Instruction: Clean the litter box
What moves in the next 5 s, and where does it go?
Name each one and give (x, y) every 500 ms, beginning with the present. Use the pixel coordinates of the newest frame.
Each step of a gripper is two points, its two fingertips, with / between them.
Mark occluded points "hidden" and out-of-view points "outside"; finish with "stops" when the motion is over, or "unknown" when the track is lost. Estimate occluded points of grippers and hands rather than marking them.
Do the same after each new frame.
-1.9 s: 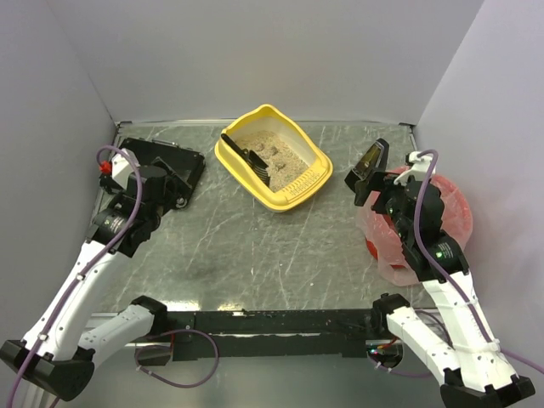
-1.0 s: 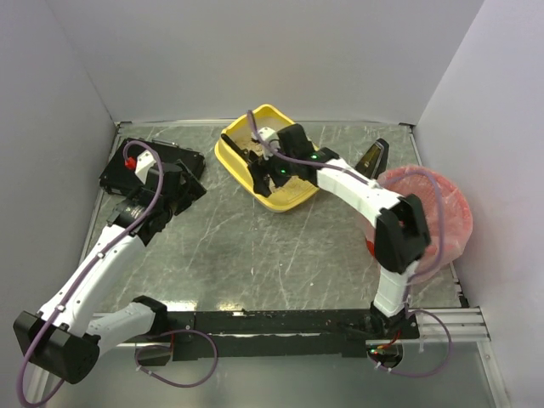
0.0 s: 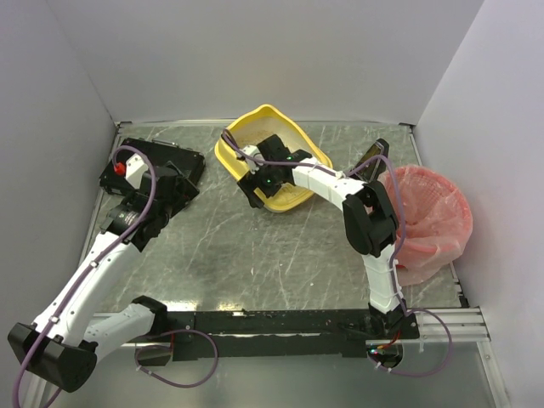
yellow litter box: (273, 158) (273, 159) (272, 172) (270, 185) (269, 194) (269, 192) (269, 191) (269, 189) (268, 186) stops
black slotted litter scoop: (251, 161) (251, 161) (246, 169) (242, 176) (239, 181) (240, 181) stops
robot's left gripper: (167, 206)/(191, 185) (168, 207)/(192, 186) (167, 207)/(191, 187) (163, 207)/(187, 187) (163, 210)/(188, 190) (196, 199)/(221, 183) (220, 189)/(234, 181) (220, 183)/(228, 179) (219, 180)/(227, 176) (221, 181)/(232, 175) (222, 185)/(239, 177)
robot's right gripper: (252, 206)/(267, 188) (245, 209)/(259, 194) (242, 212)/(256, 198) (227, 238)/(242, 223) (223, 237)/(241, 222) (268, 191)/(293, 180) (294, 182)/(308, 176) (298, 166)/(303, 164) stops

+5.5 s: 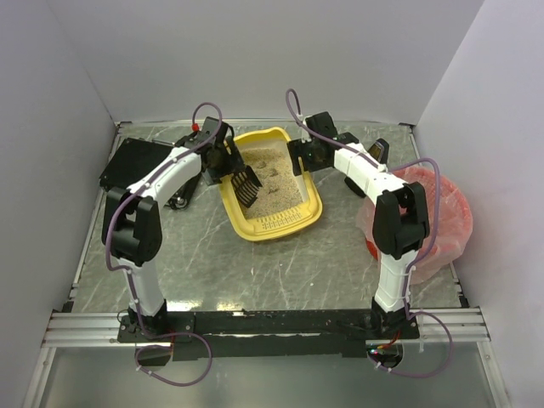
yellow litter box: (269, 184) (269, 184) (268, 184) (269, 183) (268, 188) (264, 213) (263, 224) stops
black slotted litter scoop: (243, 178) (243, 178) (242, 178) (243, 178) (242, 181) (240, 202) (240, 211) stops
robot's left gripper: (222, 181)/(243, 170) (221, 180)/(246, 167) (214, 180)/(240, 167) (208, 179)/(233, 165) (205, 183)/(231, 169) (196, 196)/(222, 182) (200, 207)/(225, 193) (205, 213)/(228, 200) (202, 211)/(227, 198) (186, 209)/(212, 194) (179, 213)/(205, 197)
robot's right gripper: (295, 173)/(316, 167) (296, 178)/(316, 171) (297, 176)/(309, 172) (304, 173)/(308, 171) (304, 177)/(308, 175) (306, 205)/(310, 203) (307, 218)/(311, 217) (299, 224)/(320, 219) (283, 209)/(310, 200) (240, 193)/(260, 176) (226, 192)/(240, 181)

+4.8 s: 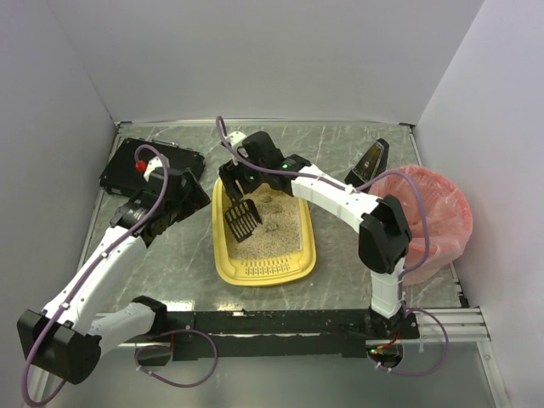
black slotted litter scoop: (240, 212) (240, 212) (240, 212) (247, 214) (256, 204) (264, 188) (272, 193) (276, 192) (276, 196) (276, 206) (279, 210)
robot's left gripper: (181, 212)/(207, 196) (178, 213)/(204, 197) (178, 216)/(205, 201) (182, 214)/(208, 199) (201, 198)/(226, 188) (234, 191)/(257, 195) (255, 189)/(267, 194) (272, 193)/(273, 194) (268, 177)/(269, 179) (273, 198)/(273, 200) (278, 199)/(277, 201)
robot's right gripper: (227, 193)/(241, 181) (224, 190)/(235, 182) (223, 192)/(232, 185) (230, 195)/(234, 192) (243, 176)/(249, 173) (260, 160)/(267, 158) (279, 162)/(286, 163) (290, 166)/(296, 168) (307, 191)/(334, 191) (303, 206)/(322, 200) (298, 212)/(308, 208)

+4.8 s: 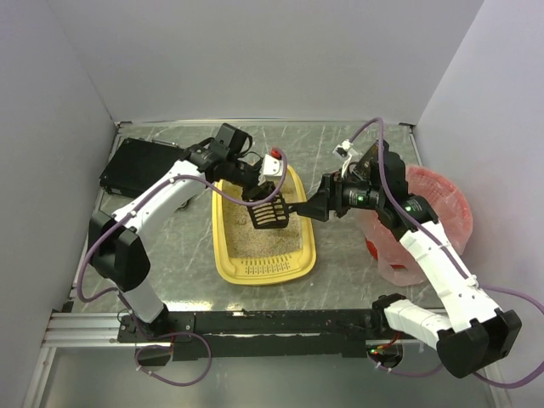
black slotted litter scoop: (279, 209) (280, 212) (282, 212) (283, 214) (283, 213) (283, 212) (287, 207) (291, 198) hidden hidden (277, 196)
robot's left gripper: (277, 197)/(277, 200) (278, 200)/(278, 203) (282, 200)/(282, 202) (282, 202)/(282, 204) (283, 201)/(283, 203) (284, 200)/(283, 202) (286, 183)/(285, 210) (231, 148)/(260, 156) (202, 197)/(229, 189) (209, 202)/(235, 194) (210, 210)/(236, 202)
robot's right gripper: (298, 210)/(311, 204) (298, 212)/(305, 209) (301, 211)/(306, 209) (301, 215)/(307, 213) (302, 219)/(307, 217) (302, 214)/(307, 212) (306, 213)/(308, 212) (299, 201)/(302, 200) (291, 199)/(294, 197) (282, 198)/(285, 197) (270, 197)/(273, 195)

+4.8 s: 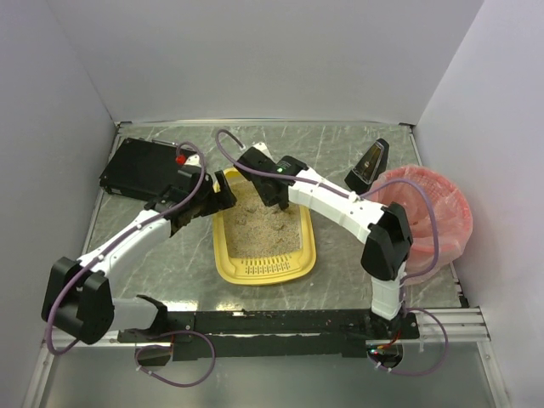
black slotted litter scoop: (280, 198) (275, 193) (271, 198) (269, 204) (267, 211) (257, 212) (255, 212) (258, 209) (262, 206) (264, 204) (266, 202)
robot's left gripper: (210, 207)/(235, 199) (212, 210)/(237, 203) (213, 212)/(238, 205) (214, 216)/(239, 208) (217, 222)/(241, 213) (219, 222)/(242, 213) (217, 221)/(241, 211) (217, 221)/(241, 211) (217, 221)/(241, 210) (216, 220)/(240, 210) (210, 220)/(235, 209)
robot's right gripper: (276, 198)/(279, 196) (271, 194)/(274, 193) (269, 197)/(273, 195) (272, 204)/(276, 204) (267, 214)/(270, 215) (259, 215)/(262, 215) (258, 211)/(261, 212) (262, 210)/(265, 211) (271, 208)/(274, 209) (272, 204)/(275, 205) (277, 204)/(280, 205)

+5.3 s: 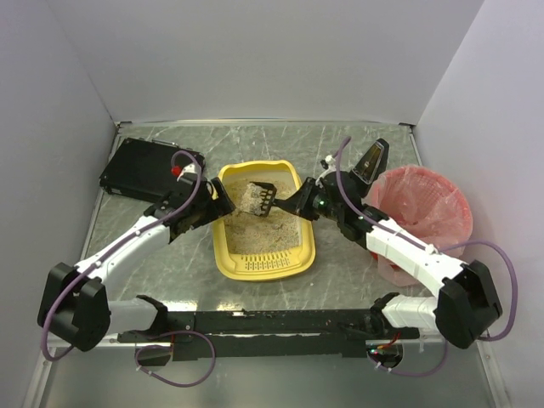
black slotted litter scoop: (268, 201) (271, 196) (274, 199) (272, 190) (275, 192) (279, 193) (277, 185) (276, 186) (278, 193) (274, 197) (274, 199)
robot's left gripper: (209, 217)/(234, 206) (207, 212)/(231, 199) (209, 205)/(233, 193) stops
robot's right gripper: (281, 204)/(283, 206) (288, 201)/(290, 203) (290, 205)/(291, 207) (294, 198)/(295, 200) (298, 203)/(299, 205) (300, 203)/(301, 205) (301, 199)/(300, 201) (301, 203)/(301, 204) (303, 205)/(303, 207) (300, 210)/(301, 212) (299, 212)/(299, 213)

